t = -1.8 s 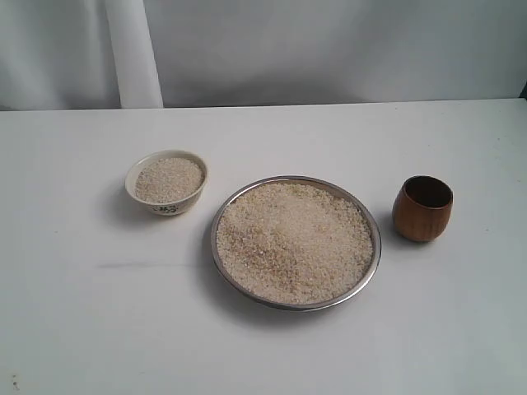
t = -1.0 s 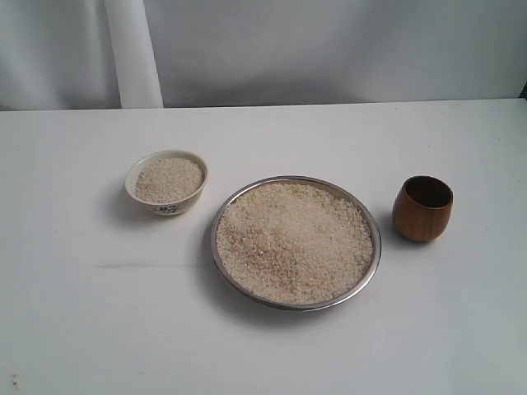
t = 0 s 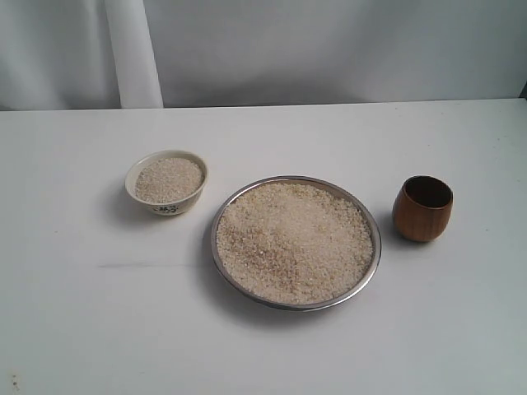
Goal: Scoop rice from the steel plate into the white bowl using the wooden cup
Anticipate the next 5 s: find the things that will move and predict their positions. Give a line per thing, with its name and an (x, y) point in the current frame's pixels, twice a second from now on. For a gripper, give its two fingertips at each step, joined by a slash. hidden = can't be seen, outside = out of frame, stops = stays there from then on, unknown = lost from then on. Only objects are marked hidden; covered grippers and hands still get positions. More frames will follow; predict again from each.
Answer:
robot's right gripper: outside outside outside outside outside outside (493, 20)/outside (426, 117)/(514, 102) (400, 187)/(474, 170) (388, 213)/(456, 197) (386, 218)/(451, 199)

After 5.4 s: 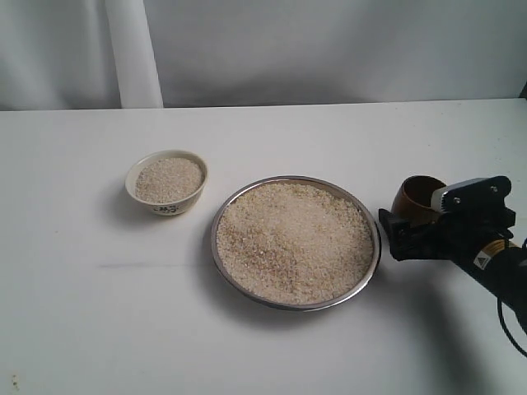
brown wooden cup: (421, 208) (420, 208) (419, 207) (419, 205) (422, 198) (422, 170) (398, 110) (361, 96) (350, 156) (339, 179) (339, 196)
robot's right gripper: (383, 213)/(446, 192) (382, 205)/(444, 186) (380, 202)/(441, 183) (378, 207)/(438, 187) (387, 203)/(431, 190) (395, 172)/(443, 156) (373, 136)/(416, 98) (379, 112)/(403, 50) (364, 175)/(355, 121) (357, 198)/(342, 148) (359, 222)/(342, 174)

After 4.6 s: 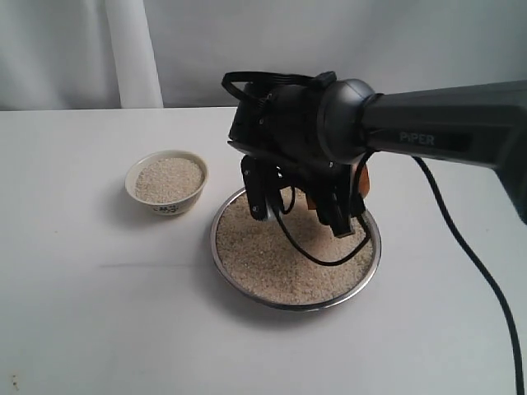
brown wooden cup: (338, 183) (339, 200) (347, 204) (344, 214) (331, 224) (324, 229) (322, 229) (312, 226) (300, 219) (291, 196) (281, 164)
robot's right gripper: (356, 203)/(341, 153) (359, 222)/(342, 174) (371, 218)/(351, 171) (367, 235)/(349, 188) (342, 252)/(328, 204) (334, 257)/(326, 209) (330, 262)/(327, 214) (309, 261)/(310, 213) (290, 252)/(303, 207) (295, 246)/(318, 204) (289, 181)/(323, 138)

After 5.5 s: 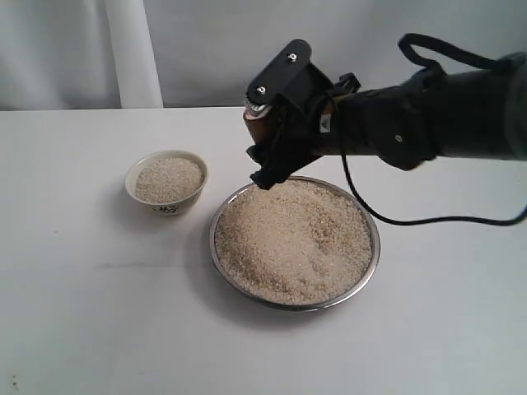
brown wooden cup: (272, 132) (211, 122) (187, 137) (182, 141) (187, 132) (189, 129) (189, 128) (191, 127) (190, 123) (180, 119) (178, 120)
robot's right gripper: (258, 153)/(294, 112) (185, 141)/(214, 97) (192, 146)/(208, 99) (197, 147)/(197, 97) (203, 143)/(192, 94) (207, 138)/(190, 90) (209, 137)/(189, 89) (212, 142)/(185, 99) (209, 127)/(178, 85) (200, 121)/(161, 84) (198, 110)/(156, 75)

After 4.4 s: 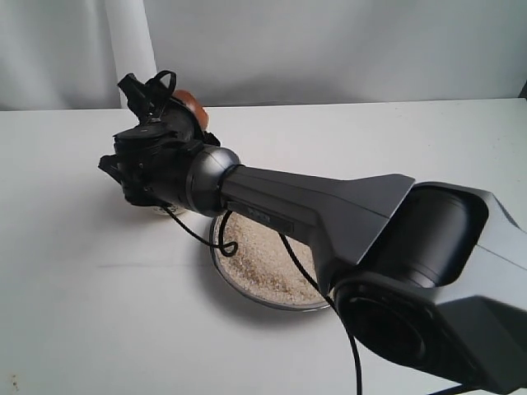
brown wooden cup: (180, 119) (179, 120) (177, 120) (204, 119) (252, 118) (299, 117) (353, 158) (338, 170) (323, 175) (313, 181) (306, 189)
robot's right gripper: (202, 122)/(164, 84) (199, 112)/(157, 77) (195, 120)/(161, 79) (152, 116)/(159, 57) (181, 129)/(204, 73) (291, 148)/(314, 95) (360, 185)/(366, 131) (349, 183)/(340, 134) (355, 183)/(336, 139) (337, 180)/(317, 136) (336, 182)/(311, 143)

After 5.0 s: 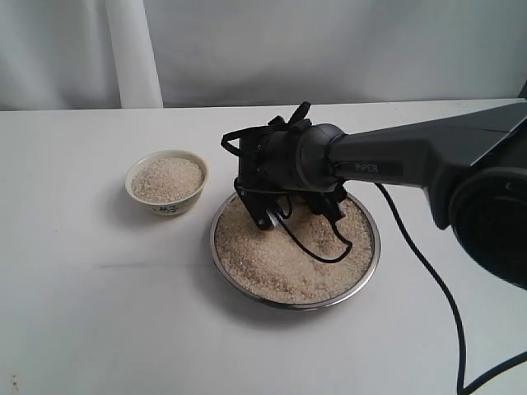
brown wooden cup: (306, 189) (303, 198) (298, 205) (291, 203) (284, 202) (288, 201) (309, 203) (300, 135) (273, 111) (214, 93) (190, 109)
robot's right gripper: (336, 182)/(311, 143) (324, 212)/(301, 172) (312, 229)/(293, 187) (304, 236)/(294, 192) (296, 243)/(289, 198) (275, 235)/(288, 192) (297, 228)/(322, 187) (289, 139)/(329, 98) (248, 132)/(290, 89) (195, 114)/(231, 75) (180, 139)/(199, 91)

